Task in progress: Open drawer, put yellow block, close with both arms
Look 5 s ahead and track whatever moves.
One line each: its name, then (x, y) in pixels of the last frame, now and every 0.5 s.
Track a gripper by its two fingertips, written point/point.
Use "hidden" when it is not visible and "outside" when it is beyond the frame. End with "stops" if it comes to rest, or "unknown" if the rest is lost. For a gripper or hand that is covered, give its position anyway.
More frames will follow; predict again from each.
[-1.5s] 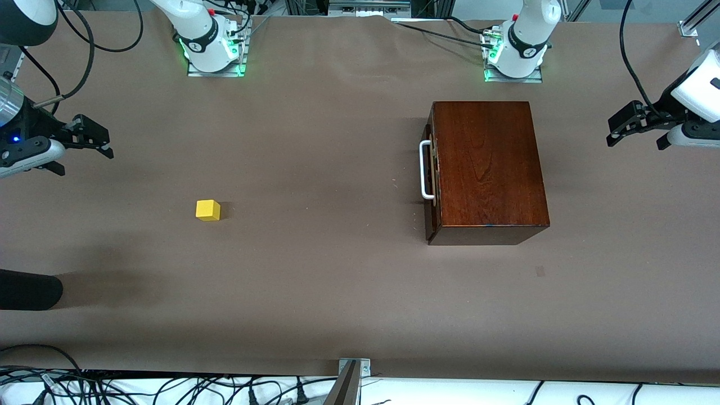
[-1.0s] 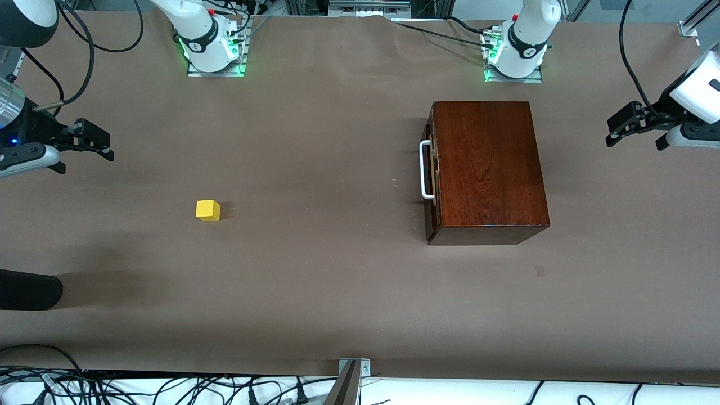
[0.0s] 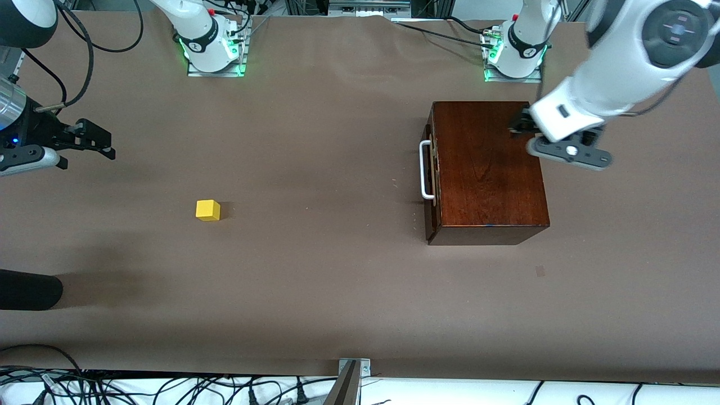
wooden drawer with white handle: (477, 171) (477, 171) (477, 171) (477, 171) (477, 171) (475, 171) (465, 171) (449, 171) (439, 171) (435, 171) (432, 171)
robot's left gripper: (518, 133)/(560, 144) (411, 131)/(450, 133) (388, 153)/(421, 152) (399, 159)/(431, 158) (402, 166)/(432, 165) (395, 169)/(425, 167) (381, 169)/(411, 167) (361, 166)/(391, 166) (353, 165)/(383, 166) (352, 166)/(382, 166) (347, 163)/(378, 163)
robot's right gripper: (68, 164)/(112, 156) (67, 165)/(110, 157) (66, 166)/(109, 157) (65, 166)/(109, 157) (65, 166)/(109, 157) (65, 166)/(109, 157) (65, 166)/(109, 157) (69, 169)/(111, 160) (78, 178)/(120, 169) (101, 184)/(139, 179) (146, 203)/(179, 201)

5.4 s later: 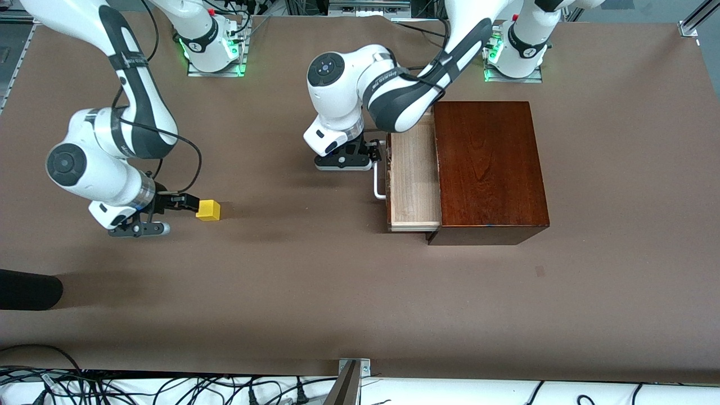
yellow block: (208, 210) (208, 210) (208, 210) (208, 211) (200, 220) (240, 207) (298, 185) (352, 164) (381, 147) (406, 132) (408, 137)
robot's left gripper: (340, 163)/(372, 163) (387, 157)/(427, 152) (483, 167)/(529, 167) (567, 157)/(615, 164) (601, 127)/(649, 135) (601, 146)/(646, 149) stops
robot's right gripper: (164, 211)/(195, 209) (182, 218)/(211, 218) (191, 215)/(219, 215) (200, 212)/(217, 212) (192, 221)/(210, 221) (200, 223)/(220, 218) (274, 203)/(293, 190) (354, 165)/(367, 149) (392, 153)/(399, 137) (409, 135)/(412, 119) (410, 145)/(412, 129)

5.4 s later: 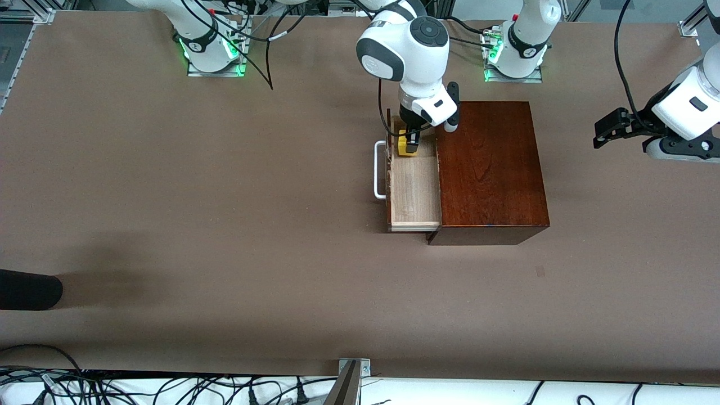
wooden drawer with white handle: (431, 171) (431, 171) (431, 171) (431, 171) (431, 171) (431, 171) (431, 171) (431, 171) (431, 171) (439, 171) (456, 171)
robot's left gripper: (597, 142)/(644, 146) (597, 142)/(644, 146) (597, 142)/(644, 146) (597, 142)/(644, 146) (585, 132)/(630, 137) (502, 101)/(541, 117) (424, 111)/(451, 139) (371, 130)/(382, 162) (350, 143)/(350, 172) (380, 148)/(383, 178) (394, 148)/(397, 178)
robot's right gripper: (410, 151)/(411, 135) (407, 156)/(408, 141) (407, 157)/(408, 141) (407, 164)/(411, 136) (356, 177)/(372, 145) (262, 208)/(294, 173) (152, 201)/(197, 171) (78, 158)/(124, 138) (73, 138)/(117, 126) (66, 132)/(112, 123) (59, 126)/(105, 119)

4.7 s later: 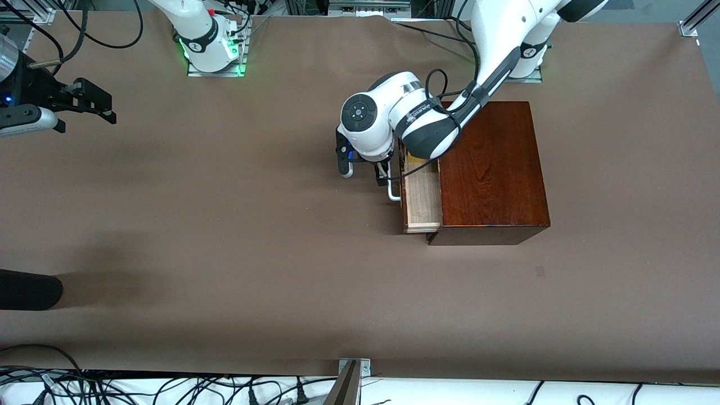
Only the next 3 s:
wooden drawer with white handle: (444, 171) (462, 171) (477, 171) stops
robot's left gripper: (384, 148)/(387, 178) (402, 147)/(406, 178) (417, 151)/(421, 181) (394, 144)/(401, 176) (444, 157)/(463, 190) (519, 165)/(559, 190) (576, 154)/(625, 161)

